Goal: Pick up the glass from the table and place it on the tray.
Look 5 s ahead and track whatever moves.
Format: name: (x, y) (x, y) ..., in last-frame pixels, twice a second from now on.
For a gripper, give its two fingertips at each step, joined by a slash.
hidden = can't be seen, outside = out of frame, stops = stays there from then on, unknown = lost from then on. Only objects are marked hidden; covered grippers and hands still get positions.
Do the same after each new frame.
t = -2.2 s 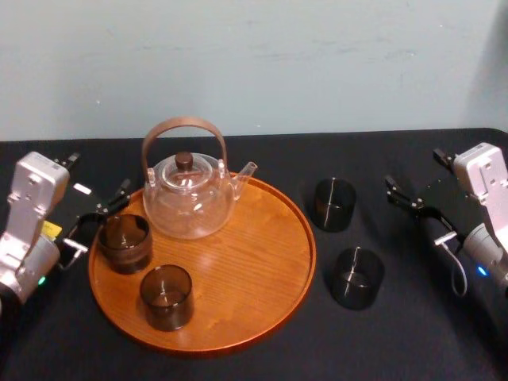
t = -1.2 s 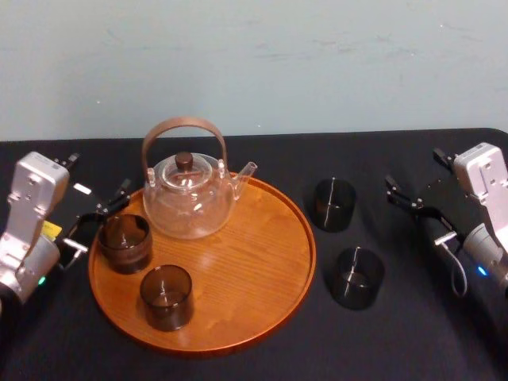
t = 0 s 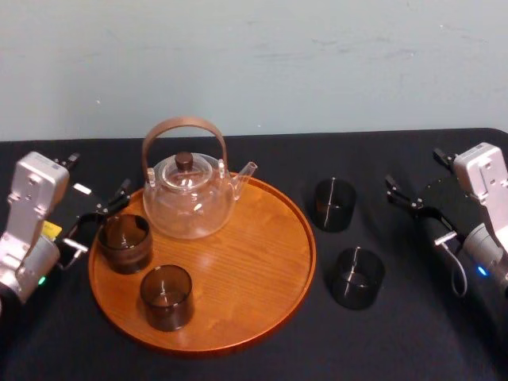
robot's right gripper: (391, 174)/(436, 151) (394, 183)/(437, 161) (407, 206)/(449, 183) (419, 238)/(460, 212) (402, 265)/(438, 232) (382, 282)/(415, 246) (366, 299)/(397, 262) (358, 297)/(389, 263) (356, 294)/(387, 264) (356, 292)/(387, 262) (350, 286)/(381, 257)

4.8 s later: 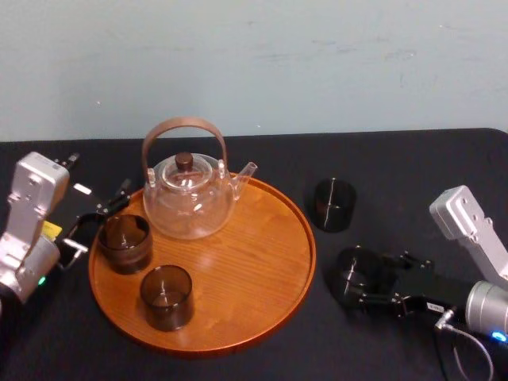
smoky glass cup: (357, 278) (357, 277) (357, 276) (357, 275) (358, 275) (358, 272) (356, 256) (351, 242) (329, 240) (299, 243) (276, 248)
robot's right gripper: (352, 288)/(384, 258) (347, 286)/(378, 256) (344, 282)/(375, 253) (342, 281)/(373, 251) (343, 279)/(371, 253) (344, 279)/(371, 252) (346, 268)/(374, 241) (339, 247)/(365, 218) (315, 247)/(339, 215) (285, 253)/(307, 219) (262, 256)/(283, 221)

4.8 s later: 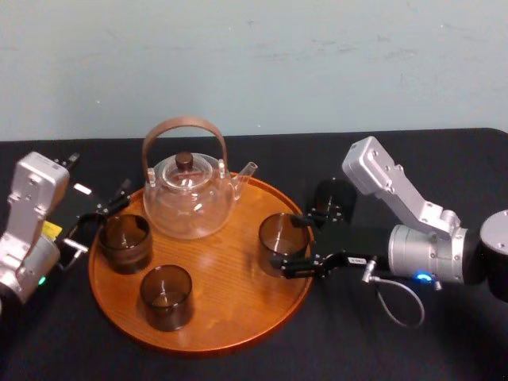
smoky glass cup: (283, 245) (265, 252) (260, 265) (256, 272) (255, 278) (254, 283) stops
robot's right gripper: (270, 255)/(291, 219) (252, 262)/(273, 226) (248, 275)/(267, 239) (245, 282)/(265, 247) (243, 293)/(262, 256) (243, 294)/(262, 258) (243, 298)/(265, 257) (243, 297)/(264, 257) (258, 292)/(279, 251) (288, 287)/(310, 247) (327, 268)/(351, 232)

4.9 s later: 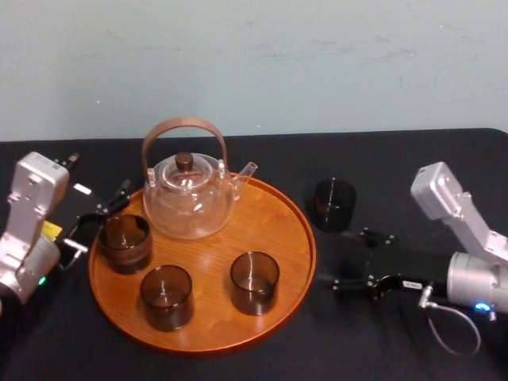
robot's right gripper: (319, 275)/(342, 237) (351, 242)/(382, 215) (364, 228)/(397, 208) (358, 217)/(392, 199) (349, 211)/(383, 193) (341, 212)/(375, 193) (331, 208)/(364, 189) (326, 205)/(359, 186) (321, 206)/(354, 187) stops

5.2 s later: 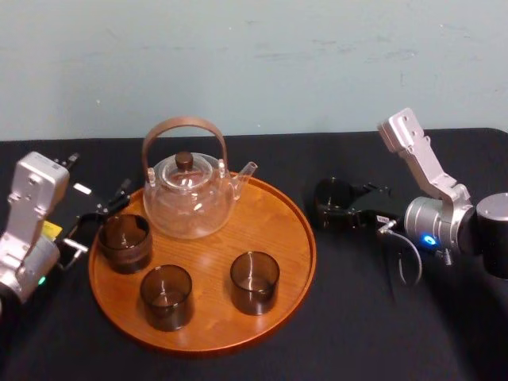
smoky glass cup: (333, 205) (337, 198) (337, 184) (313, 183) (290, 190) (275, 203) (272, 210) (273, 215) (274, 218) (275, 221) (274, 222)
robot's right gripper: (322, 206)/(351, 188) (326, 198)/(355, 181) (325, 187)/(355, 167) (302, 185)/(330, 162) (277, 193)/(304, 168) (263, 209)/(287, 182) (261, 215)/(284, 189) (263, 220)/(286, 195) (265, 224)/(288, 199) stops

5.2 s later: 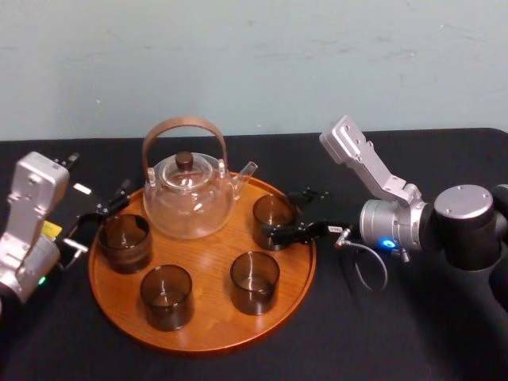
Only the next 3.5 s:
robot's right gripper: (264, 225)/(289, 197) (283, 226)/(309, 196) (314, 221)/(342, 193) (340, 199)/(373, 175) (354, 182)/(392, 164) stops

